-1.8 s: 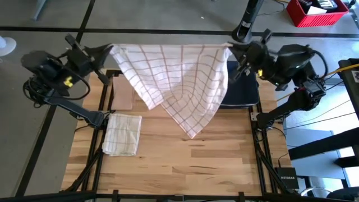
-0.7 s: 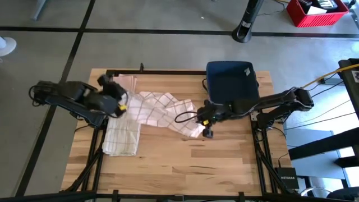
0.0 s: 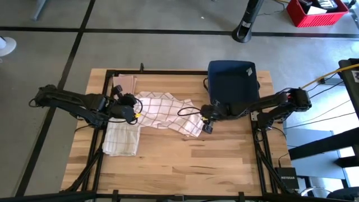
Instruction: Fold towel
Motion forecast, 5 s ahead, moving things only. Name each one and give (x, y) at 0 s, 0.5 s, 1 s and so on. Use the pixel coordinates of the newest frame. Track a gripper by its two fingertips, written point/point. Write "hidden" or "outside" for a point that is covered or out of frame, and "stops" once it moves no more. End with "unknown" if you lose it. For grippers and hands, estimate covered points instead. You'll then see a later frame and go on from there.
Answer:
white checked towel: (164, 113) (166, 113) (166, 113) (165, 113) (165, 113) (165, 113) (163, 117) (164, 120) stops
robot's right gripper: (201, 119)/(202, 115) (208, 131)/(210, 126) (206, 125)/(209, 120) (209, 119)/(213, 116) (206, 117)/(210, 114) (200, 121)/(203, 117) (195, 134)/(196, 130) (197, 144)/(198, 139) (204, 135)/(206, 131) (201, 139)/(202, 135) (202, 139)/(202, 139)

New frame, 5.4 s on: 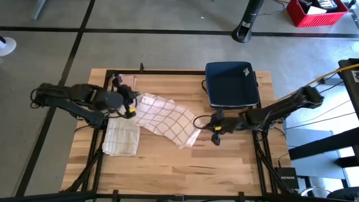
white checked towel: (167, 118) (171, 99) (172, 80) (168, 64) (170, 55) (170, 64) (165, 86) (177, 122) (178, 127) (175, 123) (163, 114)
robot's left gripper: (140, 94)/(140, 94) (130, 67)/(131, 67) (106, 32)/(106, 32) (93, 14)/(93, 14) (96, 9)/(96, 9) (108, 26)/(108, 26) (102, 49)/(102, 49) (110, 101)/(110, 101) (85, 92)/(85, 92) (106, 60)/(106, 60) (107, 61)/(107, 61)
robot's right gripper: (202, 129)/(202, 128) (215, 90)/(215, 90) (232, 46)/(232, 45) (232, 18)/(232, 18) outside (233, 17)/(234, 17) (225, 49)/(226, 49) (233, 104)/(233, 103) (270, 89)/(270, 88) (255, 61)/(255, 60) (230, 66)/(231, 65)

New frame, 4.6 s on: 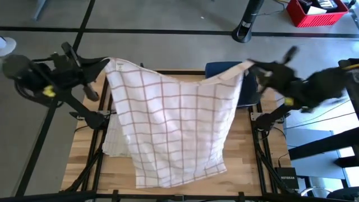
white checked towel: (174, 122) (160, 112) (160, 116) (160, 119) (161, 122) (162, 116) (164, 109) (163, 107) (168, 125) (169, 129) (169, 130)
robot's left gripper: (109, 59)/(109, 59) (108, 61)/(108, 62) (114, 67)/(114, 67) (115, 67)/(115, 67) (116, 68)/(116, 69) (116, 66)/(116, 66) (110, 57)/(110, 57) (106, 53)/(106, 53) (125, 90)/(125, 90) (125, 113)/(125, 113) (130, 135)/(130, 135)
robot's right gripper: (247, 62)/(247, 61) (227, 68)/(227, 67) (207, 73)/(207, 72) (222, 74)/(222, 74) (215, 87)/(215, 87) (222, 60)/(223, 60) (220, 53)/(220, 53) (209, 49)/(209, 49) (209, 75)/(209, 75) (211, 101)/(211, 101) (213, 114)/(213, 114)

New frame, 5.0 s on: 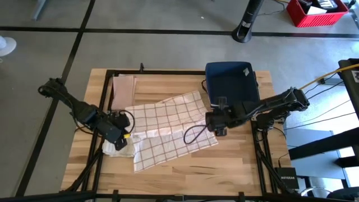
white checked towel: (169, 130) (169, 130) (169, 130) (170, 130) (170, 131) (171, 136) (171, 139) (171, 139) (171, 139) (173, 140) (183, 145)
robot's left gripper: (130, 135)/(130, 135) (135, 147)/(135, 147) (133, 149)/(133, 149) (138, 154)/(138, 154) (139, 166)/(139, 166) (137, 175)/(137, 175) (134, 176)/(134, 176) (127, 176)/(127, 180) (136, 153)/(137, 157) (143, 140)/(145, 144) (139, 138)/(141, 142)
robot's right gripper: (213, 114)/(213, 114) (214, 128)/(214, 128) (216, 135)/(216, 134) (218, 135)/(218, 134) (218, 135)/(218, 134) (219, 139)/(219, 139) (219, 149)/(218, 148) (220, 154)/(220, 148) (200, 138)/(201, 132) (213, 147)/(213, 141) (228, 158)/(229, 152)

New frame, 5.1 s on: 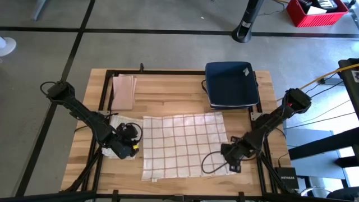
robot's left gripper: (138, 138)/(140, 142) (132, 138)/(135, 142) (136, 142)/(138, 146) (150, 150)/(151, 155) (145, 155)/(146, 159) (154, 143)/(154, 149) (147, 146)/(146, 154) (149, 146)/(148, 155) (145, 145)/(145, 153) stops
robot's right gripper: (229, 161)/(230, 155) (210, 152)/(210, 146) (212, 162)/(212, 155) (209, 149)/(210, 143) (210, 152)/(210, 146) (206, 151)/(206, 144) (205, 149)/(205, 142) (206, 147)/(206, 141) (214, 152)/(213, 145) (222, 151)/(221, 144) (222, 150)/(222, 144)

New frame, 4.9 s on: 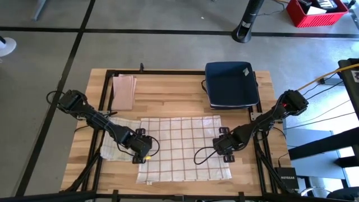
white checked towel: (183, 150) (183, 150) (183, 150) (183, 150) (183, 150) (183, 150) (183, 149) (182, 145) (181, 139) (180, 131) (181, 146)
robot's left gripper: (145, 145)/(144, 153) (145, 145)/(144, 153) (145, 145)/(144, 153) (147, 146)/(146, 155) (144, 144)/(144, 152) (142, 146)/(141, 150) (141, 148)/(141, 149) (142, 145)/(142, 145) (141, 140)/(141, 140) (138, 126)/(138, 126) (137, 135)/(137, 135)
robot's right gripper: (223, 150)/(222, 144) (221, 151)/(220, 144) (222, 148)/(221, 138) (221, 147)/(221, 139) (221, 147)/(220, 139) (222, 145)/(222, 139) (223, 143)/(223, 142) (220, 142)/(220, 142) (218, 136)/(218, 136) (224, 128)/(224, 128) (227, 142)/(227, 141)

